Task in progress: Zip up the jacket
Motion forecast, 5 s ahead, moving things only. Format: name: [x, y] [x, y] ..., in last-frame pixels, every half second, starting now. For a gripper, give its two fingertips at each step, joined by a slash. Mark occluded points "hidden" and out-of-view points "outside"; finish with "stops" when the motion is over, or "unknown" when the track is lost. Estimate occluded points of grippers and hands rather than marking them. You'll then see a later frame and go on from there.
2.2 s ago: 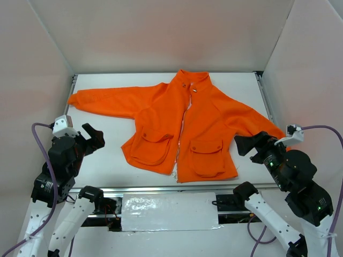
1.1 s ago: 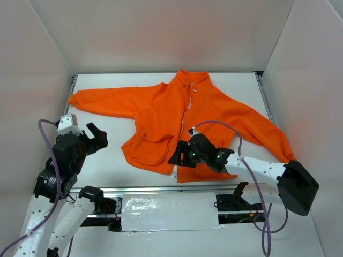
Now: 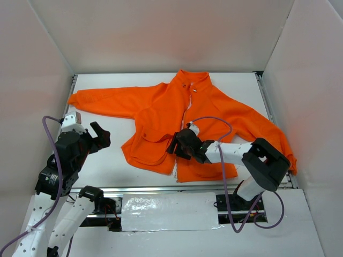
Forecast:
robot's left gripper: [90, 137]/[109, 132] [91, 136]/[109, 131] [92, 136]/[111, 132] [92, 136]/[111, 132] [97, 135]/[116, 132] [139, 154]/[149, 157] [160, 166]/[169, 170] [159, 163]/[169, 166] [166, 163]/[174, 165] [162, 165]/[173, 167] [147, 161]/[160, 163]
robot's right gripper: [167, 150]/[178, 154] [168, 150]/[177, 154] [171, 152]/[173, 153] [171, 154]/[174, 155] [170, 152]/[170, 152] [170, 144]/[170, 144] [170, 148]/[170, 148] [170, 148]/[170, 148] [170, 149]/[170, 149] [172, 153]/[172, 153] [173, 166]/[177, 169]

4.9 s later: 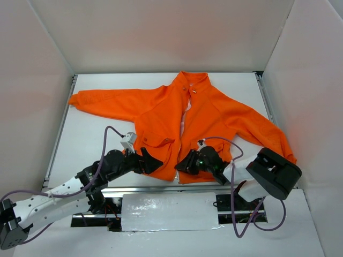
robot's left gripper: [151, 160]/[162, 162] [145, 162]/[158, 164] [147, 163]/[160, 165] [157, 170]/[167, 173] [158, 168]/[168, 171] [160, 168]/[167, 170] [163, 169]/[168, 171] [164, 171]/[167, 172] [168, 172]/[168, 172] [163, 163]/[163, 163] [159, 161]/[159, 161]
robot's right gripper: [175, 167]/[178, 168] [170, 170]/[174, 172] [171, 171]/[171, 171] [168, 160]/[168, 160] [168, 163]/[168, 163] [168, 164]/[168, 164] [168, 165]/[168, 165] [168, 166]/[168, 166] [167, 166]/[168, 166] [173, 155]/[182, 156] [181, 173]/[190, 171]

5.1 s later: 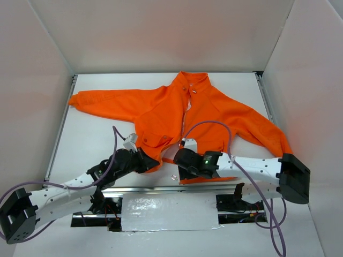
orange jacket: [187, 126] [187, 126] [187, 126] [187, 125] [186, 121] [185, 120] stops
robot's left gripper: [158, 162]/[158, 162] [155, 164]/[155, 164] [155, 165]/[155, 165] [154, 162]/[154, 162] [163, 146]/[163, 146] [158, 140]/[158, 140] [142, 136]/[142, 136] [145, 141]/[145, 141] [150, 139]/[150, 139] [153, 136]/[153, 136] [153, 136]/[153, 136]
robot's right gripper: [181, 175]/[190, 173] [183, 179]/[191, 177] [183, 179]/[186, 178] [182, 175]/[182, 175] [183, 158]/[183, 158] [177, 135]/[177, 135] [182, 130]/[182, 130] [180, 132]/[180, 132] [185, 137]/[185, 137] [183, 125]/[183, 125] [188, 128]/[188, 128]

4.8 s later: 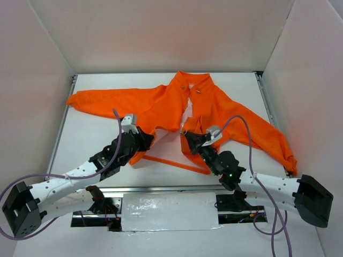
robot's left gripper: [152, 135]/[152, 135] [153, 136]/[153, 136] [152, 133]/[152, 133] [157, 130]/[157, 130] [162, 135]/[162, 135] [164, 140]/[164, 140] [165, 141]/[165, 141] [165, 141]/[165, 141] [165, 141]/[165, 141] [167, 144]/[167, 144] [163, 142]/[163, 142]
robot's right gripper: [185, 131]/[185, 131] [184, 116]/[184, 116] [185, 131]/[185, 131] [179, 146]/[179, 146] stops

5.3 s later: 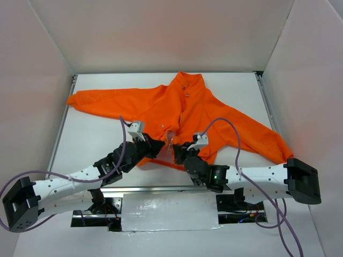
robot's left gripper: [164, 141]/[164, 141] [164, 141]/[164, 141] [164, 141]/[164, 141] [164, 141]/[164, 141] [164, 141]/[164, 141] [165, 142]/[165, 142] [166, 143]/[166, 143] [169, 148]/[169, 148] [172, 152]/[172, 152] [169, 158]/[169, 158] [170, 160]/[170, 160]
robot's right gripper: [175, 144]/[175, 144] [174, 145]/[174, 145] [173, 146]/[173, 146] [174, 145]/[174, 145] [174, 145]/[174, 145] [174, 145]/[174, 145] [175, 144]/[175, 144] [177, 143]/[177, 143] [178, 146]/[178, 146] [176, 154]/[177, 154] [170, 158]/[180, 157]

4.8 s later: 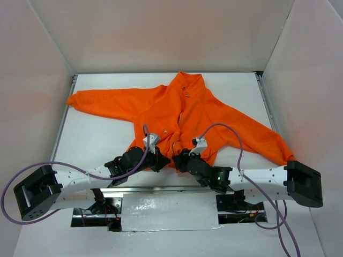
robot's left gripper: [170, 160]/[170, 160] [171, 160]/[171, 160] [172, 160]/[172, 160] [174, 161]/[174, 161] [175, 161]/[175, 161] stops
robot's right gripper: [173, 156]/[178, 156] [167, 161]/[180, 159] [173, 165]/[187, 164] [173, 169]/[184, 168] [173, 174]/[183, 174] [173, 169]/[181, 169] [173, 167]/[179, 167] stops

